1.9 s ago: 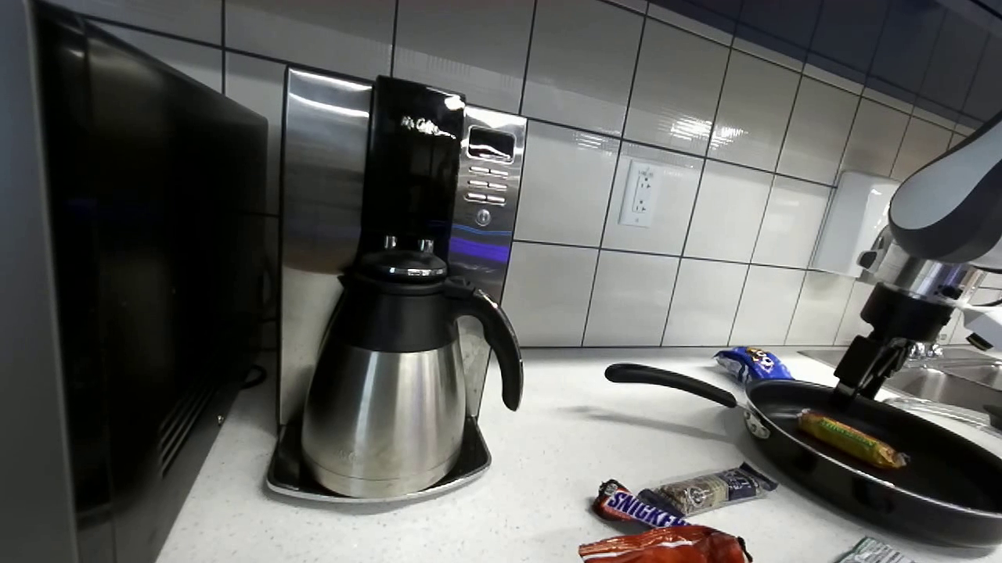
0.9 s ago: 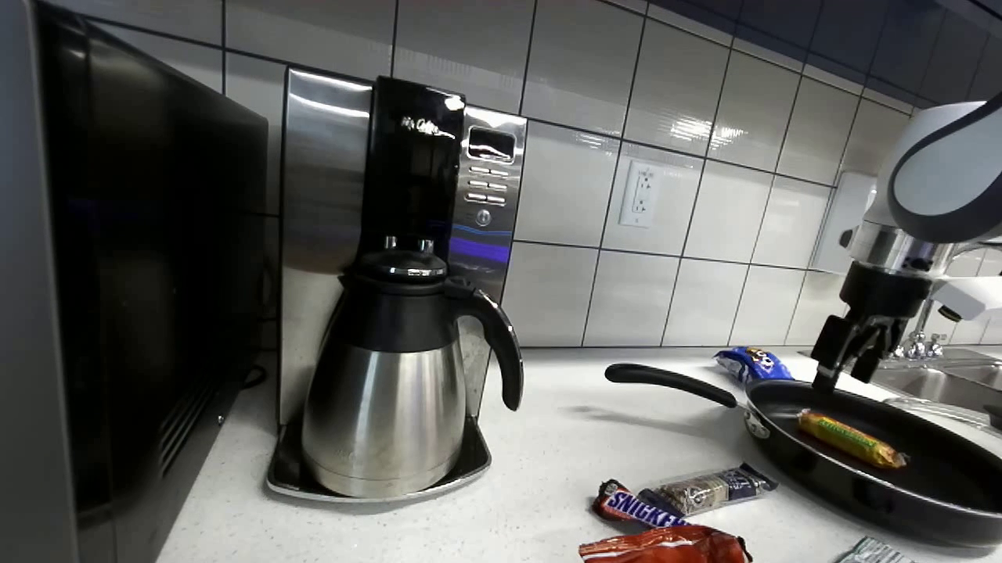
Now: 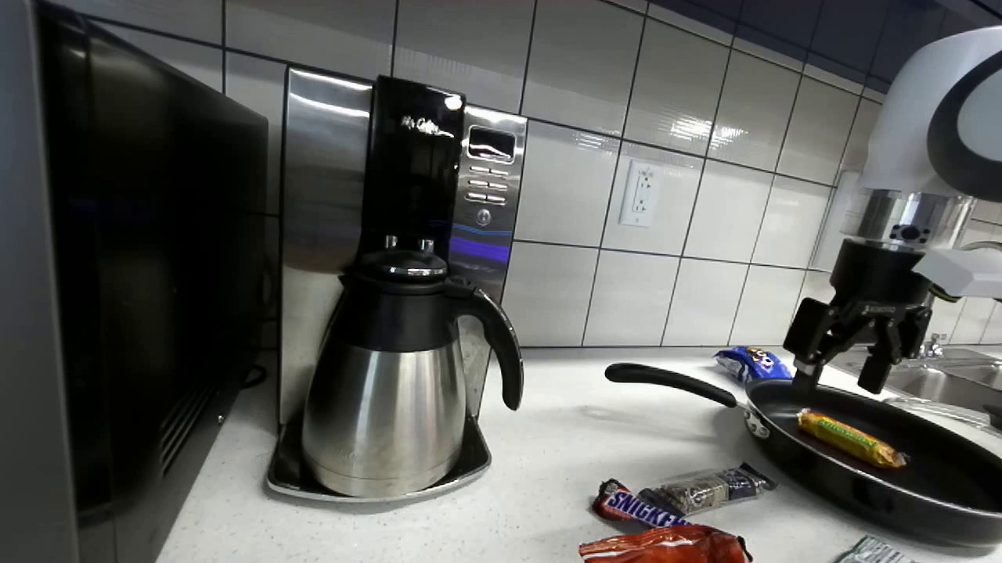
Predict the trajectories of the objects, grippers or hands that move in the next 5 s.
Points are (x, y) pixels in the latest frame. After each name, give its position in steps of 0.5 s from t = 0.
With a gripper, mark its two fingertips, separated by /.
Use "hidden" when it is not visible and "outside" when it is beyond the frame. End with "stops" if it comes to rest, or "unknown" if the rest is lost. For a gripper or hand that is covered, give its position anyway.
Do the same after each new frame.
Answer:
gripper: (864, 390)/(803, 393) (867, 414)/(800, 415) (867, 414)/(799, 415) (867, 414)/(799, 415) (866, 417)/(798, 419) (871, 461)/(806, 472) (856, 477)/(831, 514) (808, 475)/(826, 530) (755, 481)/(809, 549) (772, 513)/outside (788, 524)/outside

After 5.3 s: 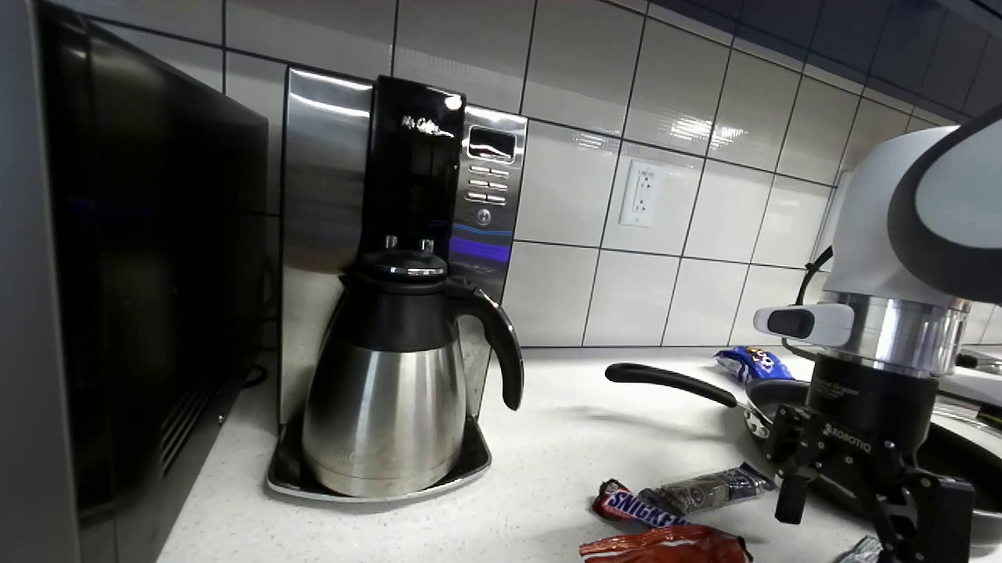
green and silver granola bar: (877, 561) (877, 561) (877, 561) (877, 561) (878, 561) (883, 554) (904, 527) (948, 487) (993, 447) (981, 425) (945, 422)
gripper: (788, 524)/outside (800, 527)/outside (809, 530)/outside (826, 540)/outside (842, 556)/outside (859, 561)/outside (880, 513)/(921, 543) (931, 464)/(971, 490) (1000, 443)/outside (992, 420)/outside (935, 415)/(944, 431)

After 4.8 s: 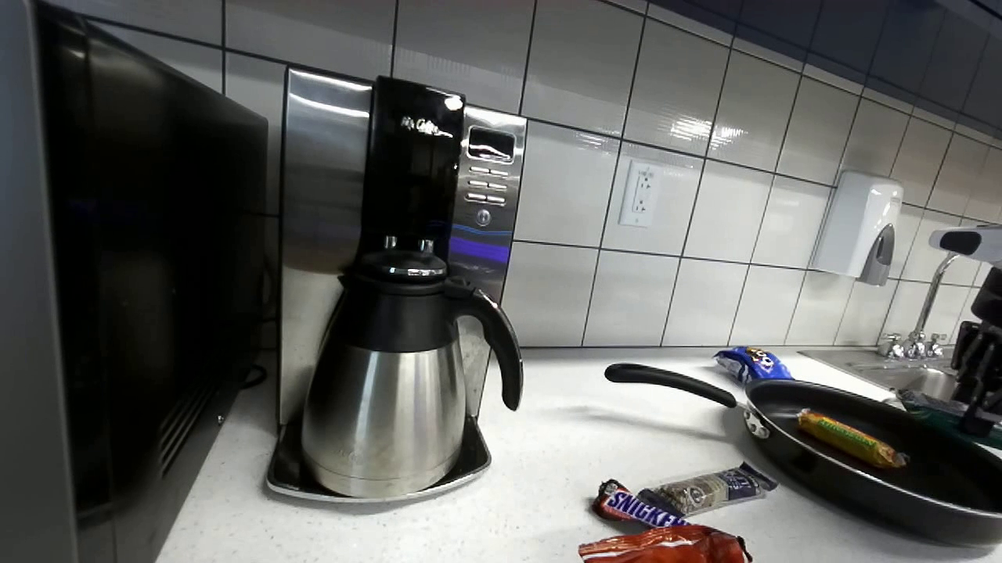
green and silver granola bar: (961, 419) (920, 426) (909, 458) (902, 485) stops
gripper: (958, 415)/(969, 432) (910, 418)/(916, 433) (884, 402)/(893, 434) (819, 367)/(839, 410) (754, 371)/(799, 422) (748, 373)/(798, 425) (748, 375)/(798, 427) (718, 386)/(777, 441) (687, 409)/(748, 465) (674, 443)/(739, 500) (680, 454)/(749, 511)

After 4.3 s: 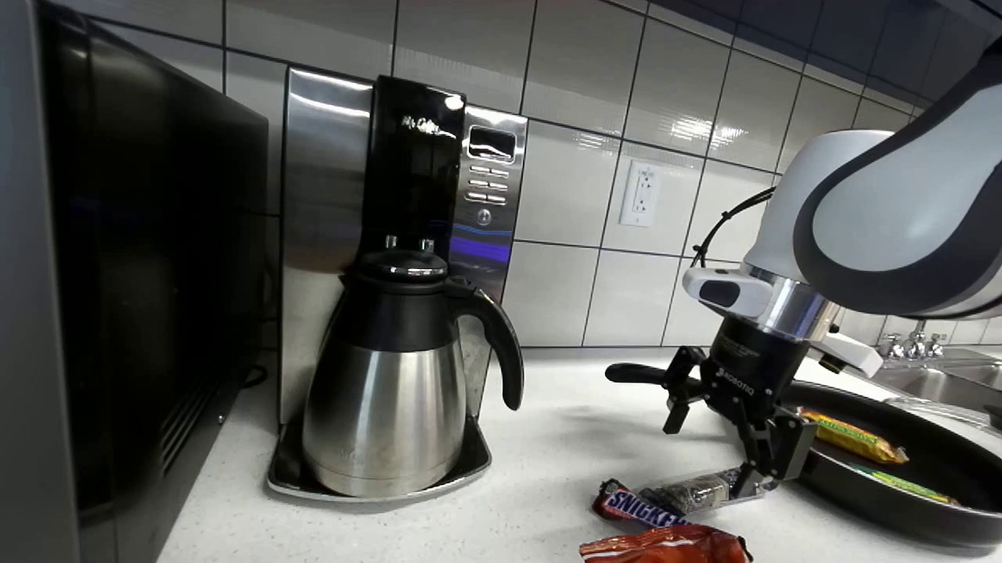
snack bar in clear and blue wrapper: (708, 491) (707, 490) (707, 490) (711, 478) (728, 444) (754, 416) (824, 415) (867, 431) (891, 458) (911, 480) (911, 480)
gripper: (672, 434)/(734, 492) (679, 453)/(749, 510) (688, 470)/(732, 506) (701, 479)/(716, 491) (712, 443)/(726, 453) (740, 408)/(753, 417) (809, 410)/(822, 419) (886, 417)/(897, 426) (919, 420)/(929, 431) (902, 400)/(936, 440) (833, 375)/(878, 427)

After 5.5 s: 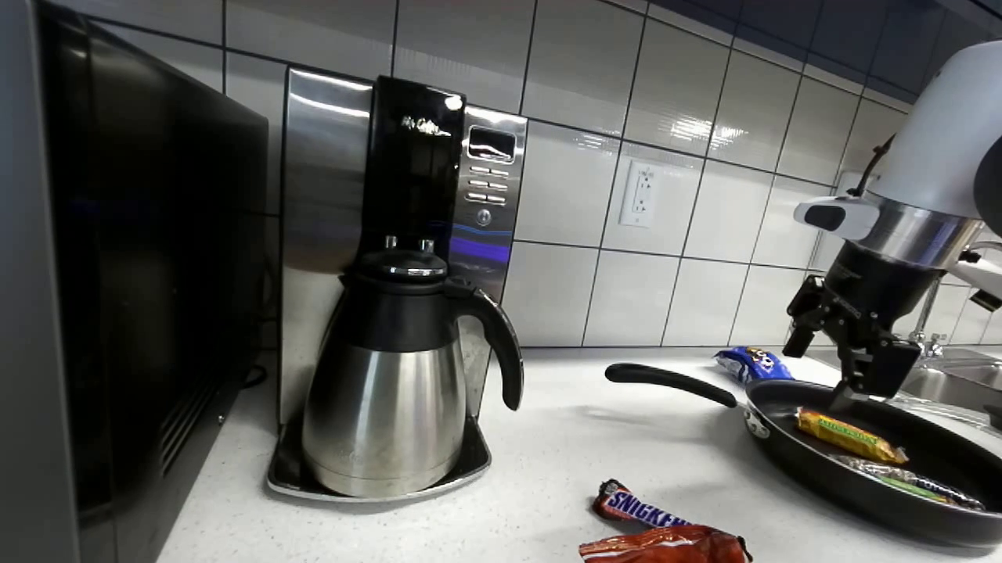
gripper: (792, 358)/(832, 408) (729, 345)/(758, 393) (665, 345)/(690, 397) (661, 351)/(684, 403) (650, 382)/(662, 436) (667, 421)/(664, 475) (663, 451)/(655, 508) (644, 456)/(635, 517) (653, 475)/(645, 539) (664, 480)/(657, 545) (661, 501)/(657, 538)

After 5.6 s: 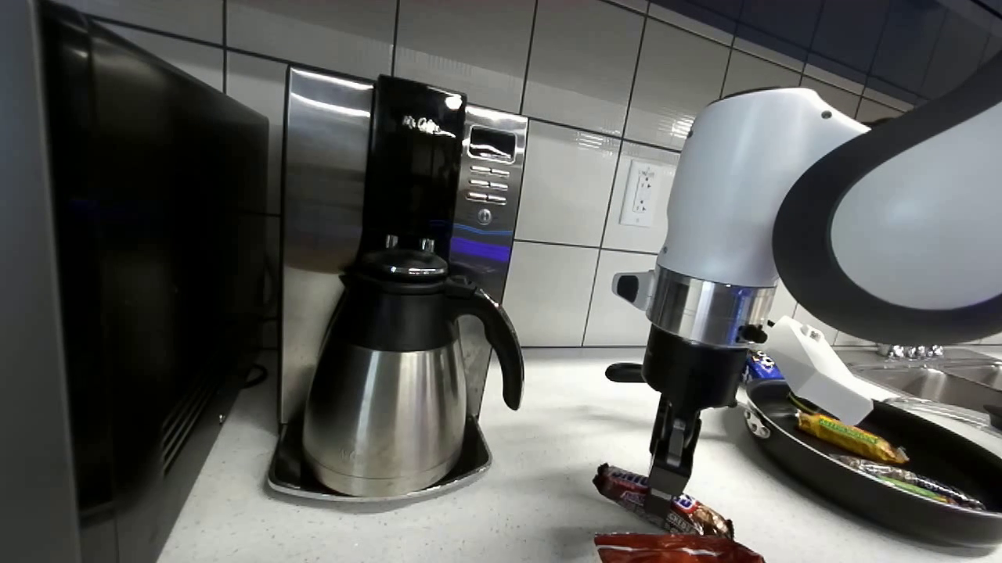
Snickers bar: (662, 504) (679, 439) (741, 388) (822, 398) (890, 408) (900, 409) (870, 412) (850, 432) (838, 444) stops
gripper: (654, 503)/(653, 511) (668, 434)/(666, 440) (730, 384)/(728, 388) (812, 388)/(809, 392) (884, 401)/(882, 405) (898, 409)/(898, 413) (854, 401)/(856, 406) (844, 397)/(850, 410) (842, 381)/(858, 415) (902, 387)/(899, 420) (918, 392)/(910, 424)

